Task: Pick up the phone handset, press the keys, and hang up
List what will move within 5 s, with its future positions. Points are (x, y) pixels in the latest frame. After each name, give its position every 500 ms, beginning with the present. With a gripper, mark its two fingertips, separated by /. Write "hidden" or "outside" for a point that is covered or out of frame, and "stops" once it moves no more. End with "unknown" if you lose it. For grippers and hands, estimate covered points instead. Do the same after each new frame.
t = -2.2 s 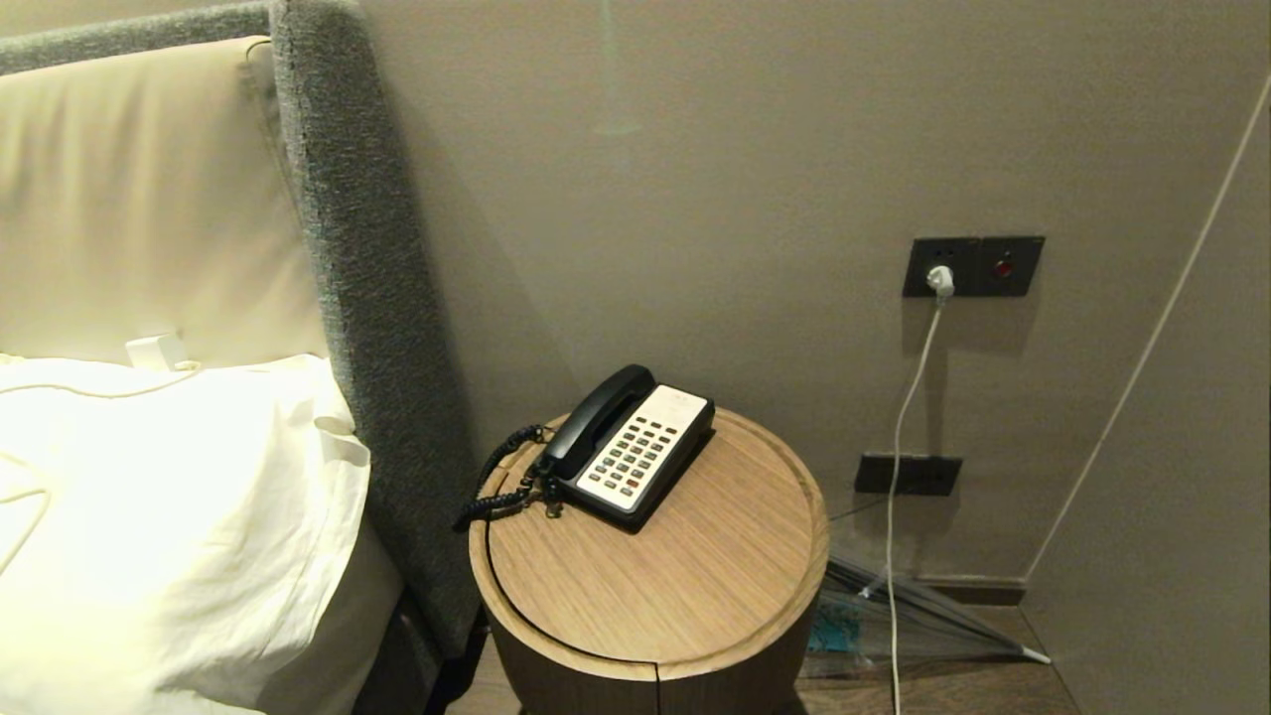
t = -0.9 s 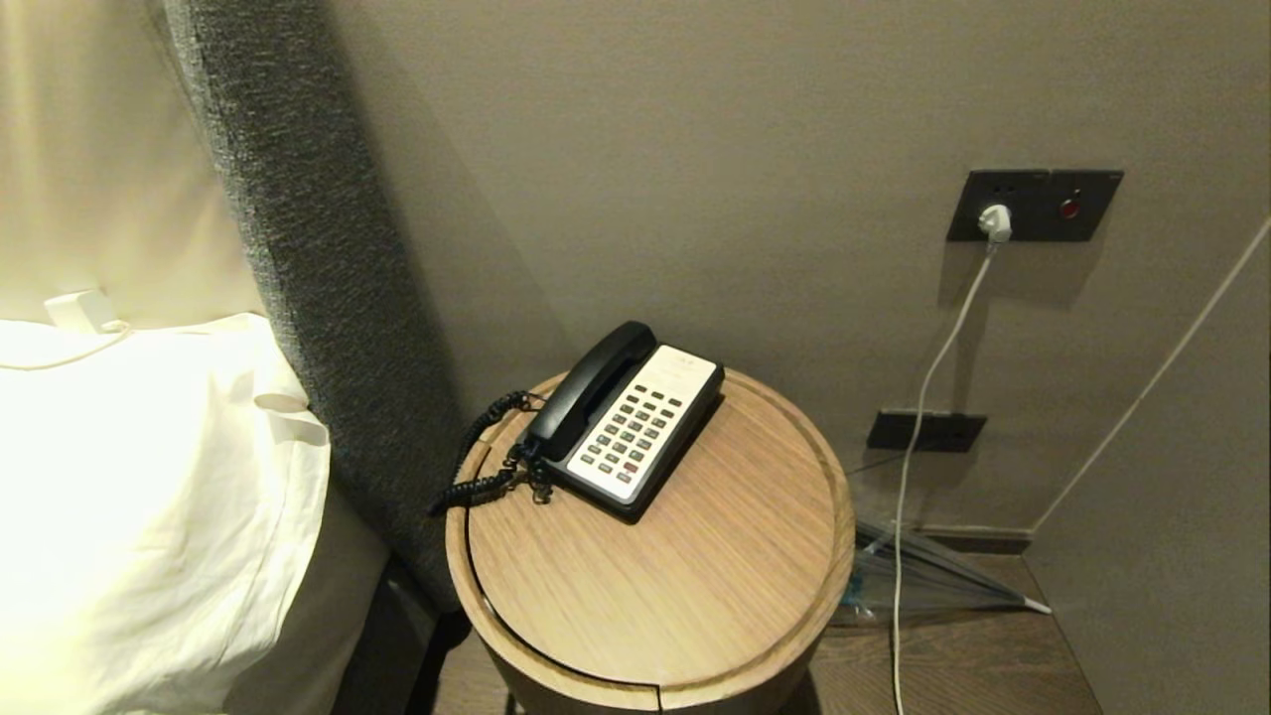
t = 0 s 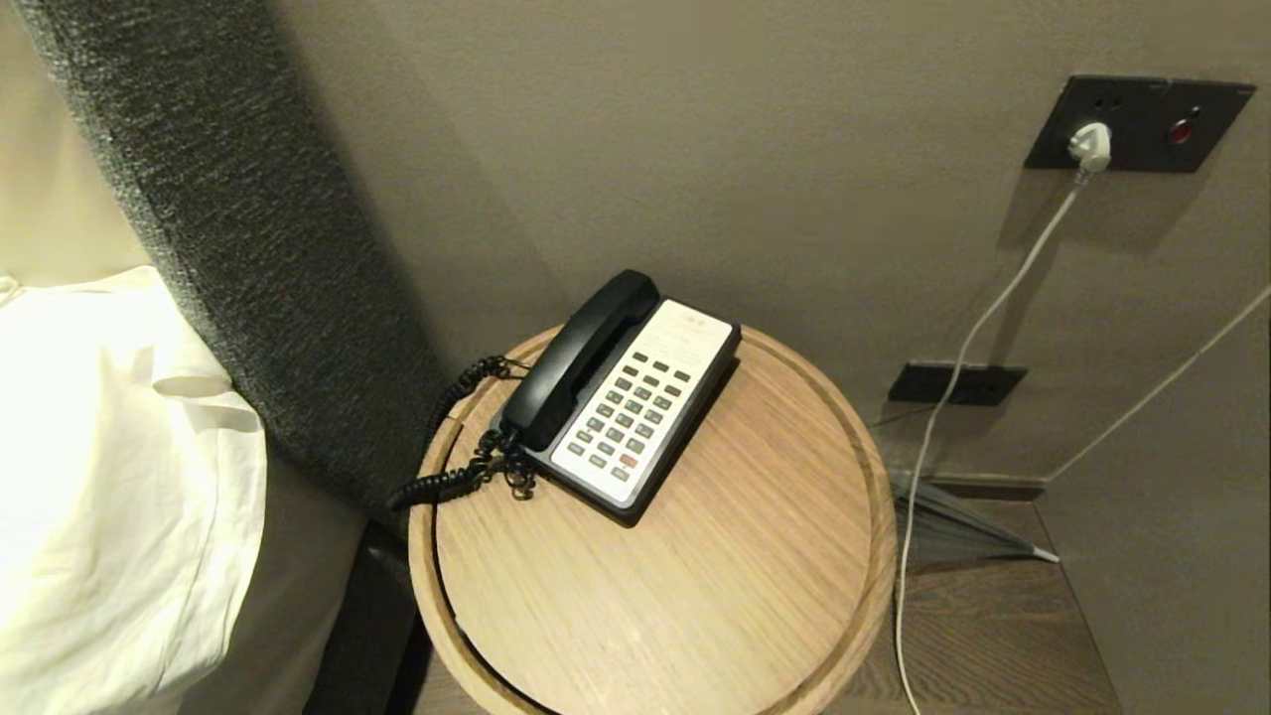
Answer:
black phone handset: (578, 360) (569, 343) (560, 335) (552, 327) (550, 326) (550, 326) (550, 326) (550, 326) (550, 326) (545, 324) (540, 322)
phone base with white keypad: (622, 405) (618, 394) (613, 389) stops
left gripper: outside outside outside outside outside outside (490, 212)/(485, 203) (530, 279)/(500, 255) (576, 355)/(518, 316) (575, 359)/(517, 320) (566, 351)/(514, 316)

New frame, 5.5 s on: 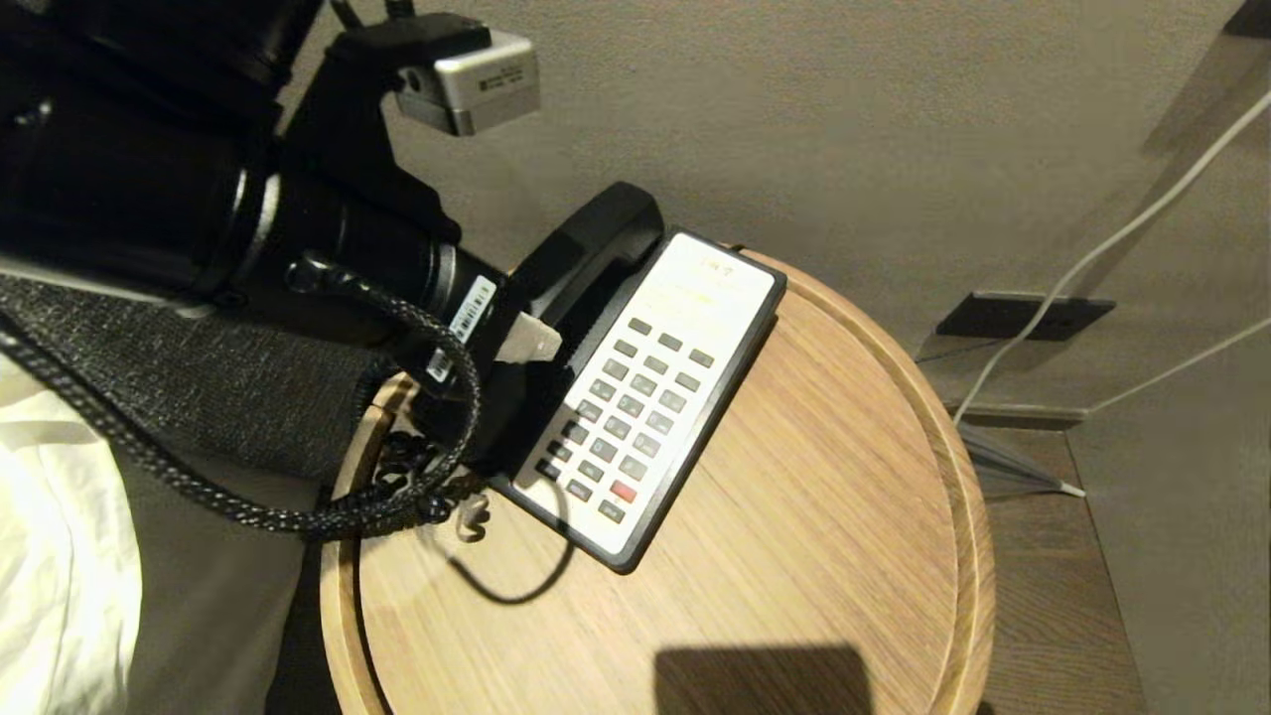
black phone handset: (534, 320) (271, 196) (44, 89) hidden hidden hidden hidden hidden hidden hidden hidden
left gripper: (558, 344)/(510, 312) (276, 232)/(237, 189) (32, 135)/(0, 83) outside outside outside outside outside outside outside outside
right gripper: outside outside outside outside (1168, 244)/(1176, 232) (882, 306)/(888, 294) (674, 362)/(678, 350) (674, 395)/(678, 383) (672, 396)/(676, 384) (668, 379)/(672, 367) (673, 375)/(677, 363)

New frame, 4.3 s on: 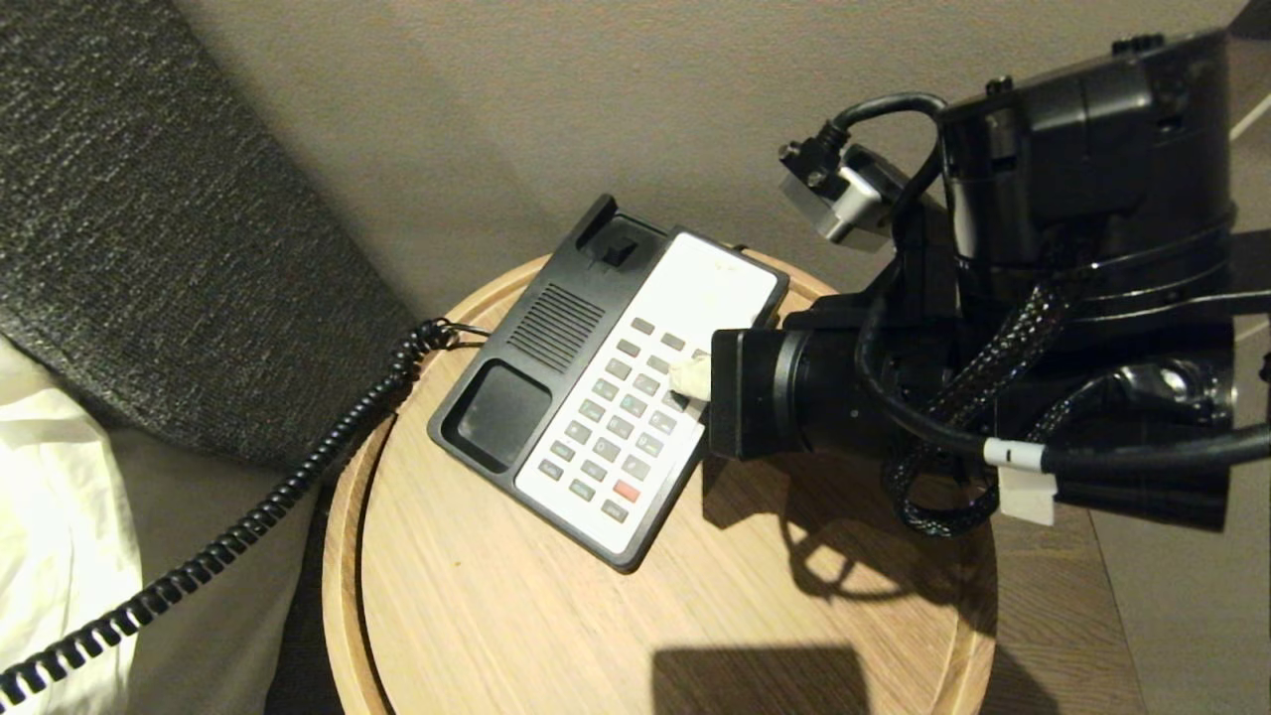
right gripper: (669, 379)/(673, 367) (668, 378)/(672, 366) (683, 369)/(687, 357) (678, 388)/(682, 376) (670, 390)/(674, 378) (667, 390)/(671, 378) (667, 385)/(671, 373) (664, 390)/(668, 378) (659, 402)/(663, 390) (651, 391)/(655, 379) (651, 403)/(655, 391)

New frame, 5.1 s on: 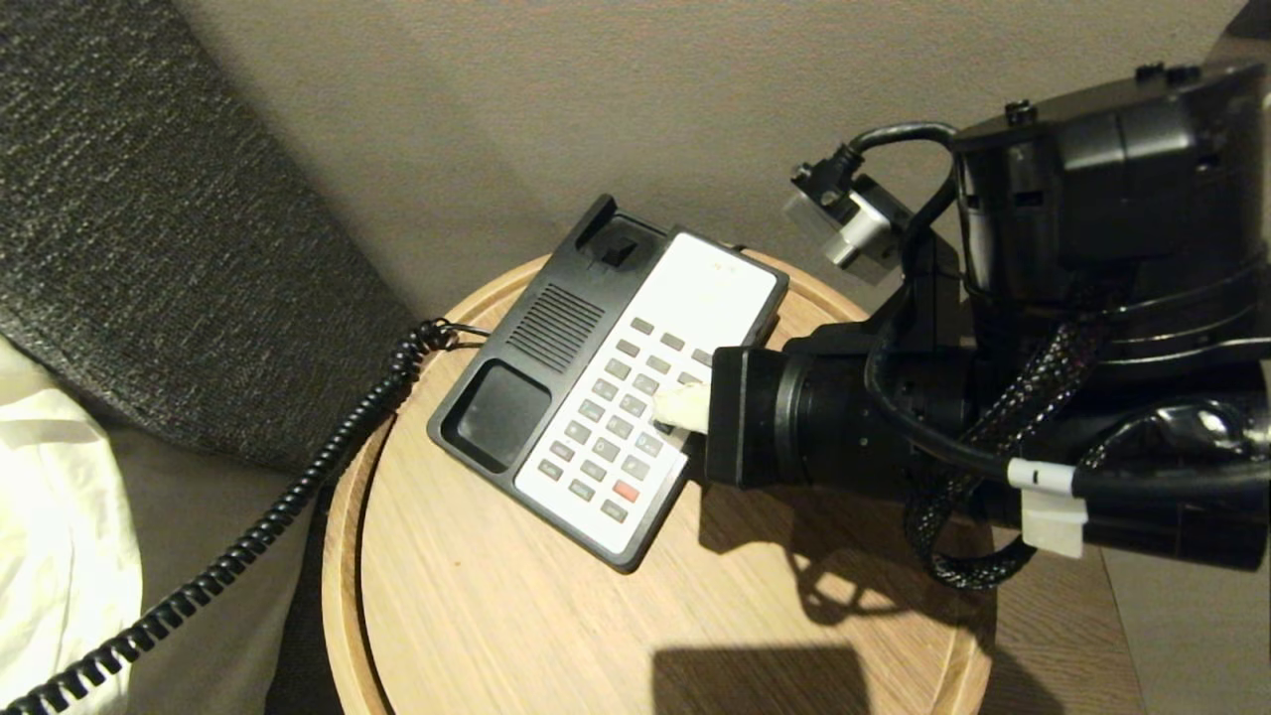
right gripper: (651, 405)/(655, 393) (647, 416)/(651, 404) (644, 423)/(648, 411) (636, 424)/(640, 412) (619, 458)/(623, 446) (607, 485)/(612, 474) (600, 497)/(605, 485) (593, 508)/(599, 496) (592, 512)/(598, 500) (612, 475)/(616, 464) (694, 441)/(698, 428)

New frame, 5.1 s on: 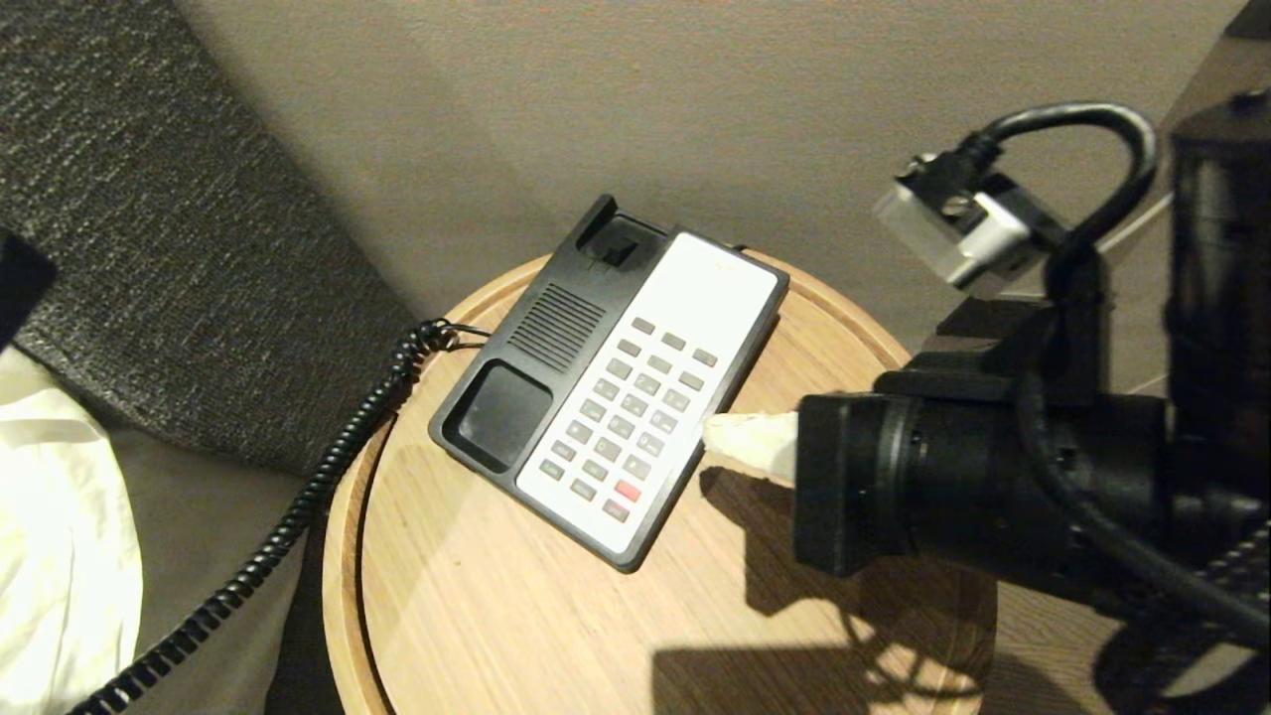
black phone handset: hidden (328, 292) (517, 299) (546, 312) (548, 326) (553, 335) (562, 324) stops
left gripper: outside (357, 314)/(272, 286) (543, 310)/(487, 288) (569, 330)/(517, 305) (567, 353)/(516, 326) (574, 368)/(516, 334) (589, 343)/(506, 295) (550, 306)/(465, 262) outside outside outside
right gripper: (705, 437)/(709, 423) (869, 340)/(876, 328) (954, 311)/(962, 299) (965, 307)/(972, 295) (964, 305)/(972, 293) (961, 307)/(969, 295) (953, 325)/(961, 313) (922, 354)/(929, 342) (794, 398)/(800, 386) (667, 442)/(671, 430) (633, 473)/(637, 461)

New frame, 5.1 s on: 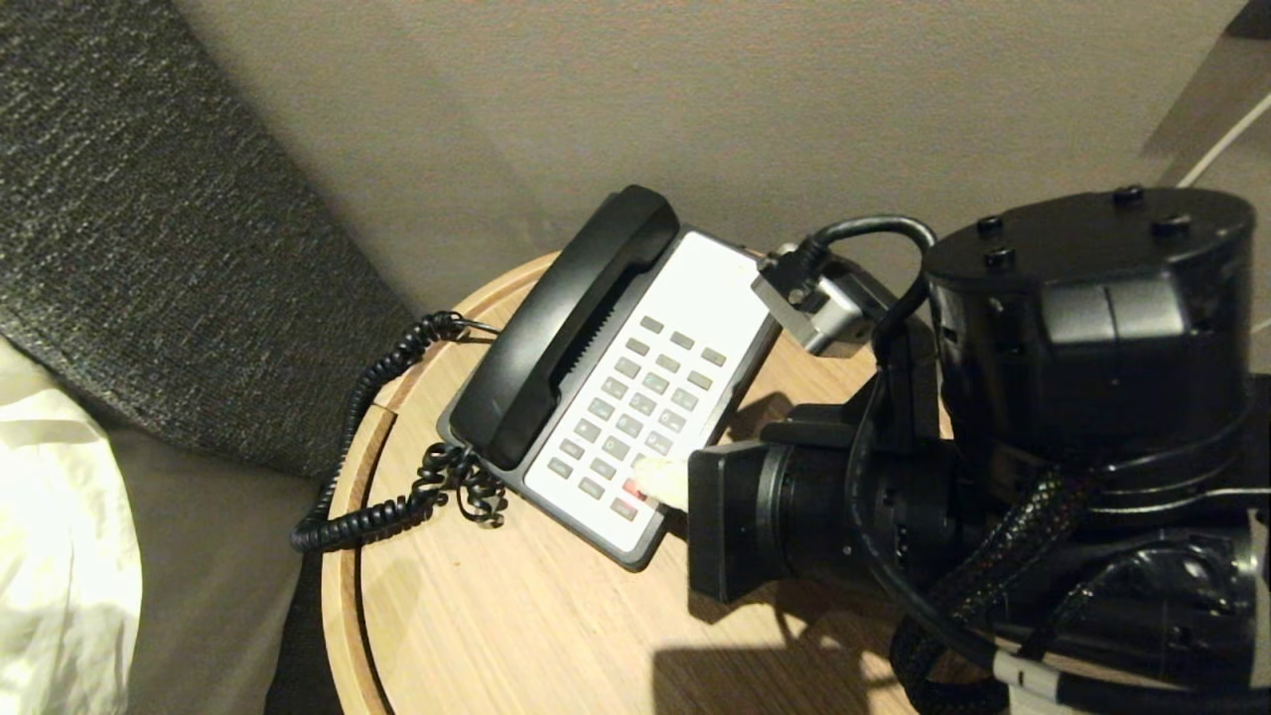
right gripper: (632, 477)/(635, 465) (624, 499)/(628, 487) (618, 506)/(622, 494) (615, 508)/(618, 496) (615, 498)/(619, 486) (617, 490)/(621, 478) (614, 504)/(618, 492) (600, 516)/(606, 504) (618, 506)/(623, 494) (657, 478)/(663, 466) (689, 441)/(695, 429)

